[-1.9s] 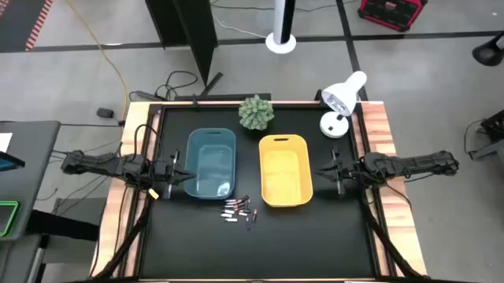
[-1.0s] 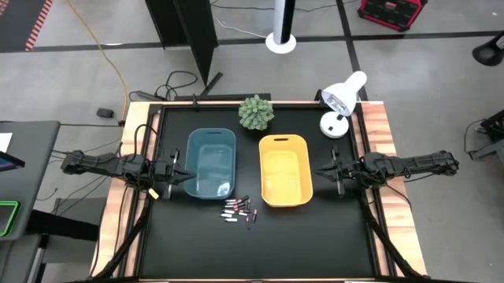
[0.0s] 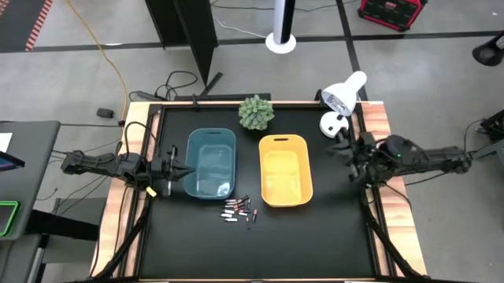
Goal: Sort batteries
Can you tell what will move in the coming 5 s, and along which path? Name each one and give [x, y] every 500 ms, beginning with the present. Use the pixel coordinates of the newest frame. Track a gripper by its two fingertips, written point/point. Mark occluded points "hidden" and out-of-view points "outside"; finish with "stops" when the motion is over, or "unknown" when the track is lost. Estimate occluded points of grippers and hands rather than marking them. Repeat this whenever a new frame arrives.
right gripper: [324, 149]/[324, 150] [278, 177]/[279, 179] [251, 204]/[253, 208] [245, 219]/[250, 223] [249, 215]/[258, 219] [248, 214]/[257, 220] [248, 213]/[256, 220] [249, 214]/[254, 219] [248, 215]/[252, 219] stops

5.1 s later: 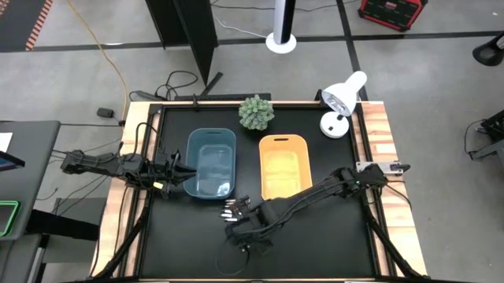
left gripper: [197, 171]/[197, 174] [197, 171]/[197, 174] [197, 171]/[197, 174] [197, 171]/[197, 174] [192, 164]/[192, 168] [194, 160]/[194, 165] [202, 162]/[202, 167] [206, 166]/[206, 171] [207, 170]/[207, 175] [209, 171]/[208, 177] [211, 171]/[211, 176]
right gripper: [245, 218]/[249, 221] [258, 194]/[260, 198] [271, 171]/[272, 175] [281, 158]/[281, 162] [276, 157]/[276, 161] [275, 155]/[275, 161] [273, 154]/[273, 162] [270, 156]/[270, 164] [256, 169]/[257, 178] [245, 183]/[247, 192] [240, 193]/[243, 202]

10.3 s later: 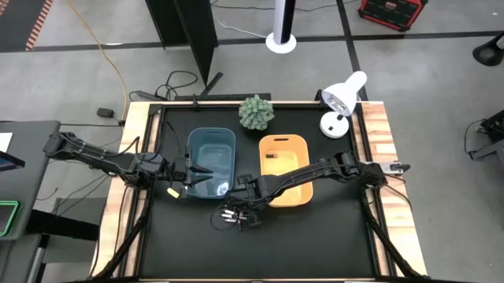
right gripper: [239, 205]/[240, 210] [240, 199]/[241, 203] [251, 180]/[252, 184] [262, 166]/[263, 170] [268, 159]/[268, 165] [272, 153]/[272, 160] [251, 171]/[252, 179] [241, 191]/[242, 199] [239, 202]/[239, 210] stops

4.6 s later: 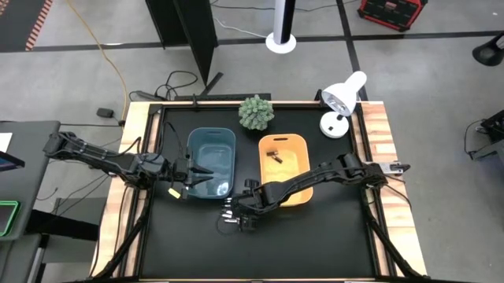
right gripper: [240, 201]/[239, 209] [240, 201]/[239, 209] [240, 202]/[239, 209] [240, 203]/[239, 208] [239, 203]/[239, 207] [239, 203]/[239, 207] [245, 194]/[245, 198] [262, 178]/[262, 182] [278, 160]/[277, 164] [277, 156]/[276, 160] [275, 153]/[274, 161]

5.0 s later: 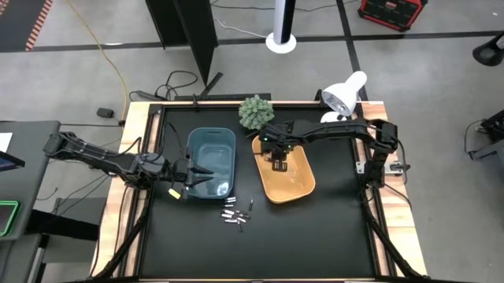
left gripper: [214, 173]/[213, 178] [213, 176]/[213, 182] [218, 198]/[215, 203] [226, 206]/[223, 212] [232, 204]/[230, 212] [232, 204]/[229, 212] [231, 208]/[228, 216] [229, 213]/[227, 222] [230, 210]/[229, 220] [229, 212]/[228, 219] [231, 211]/[230, 216]
right gripper: [275, 153]/[274, 161] [264, 149]/[263, 156] [267, 162]/[266, 170] [270, 176]/[268, 184] [272, 185]/[269, 193] [272, 186]/[270, 194] [272, 188]/[271, 196] [274, 197]/[272, 206] [276, 209]/[274, 218] stops

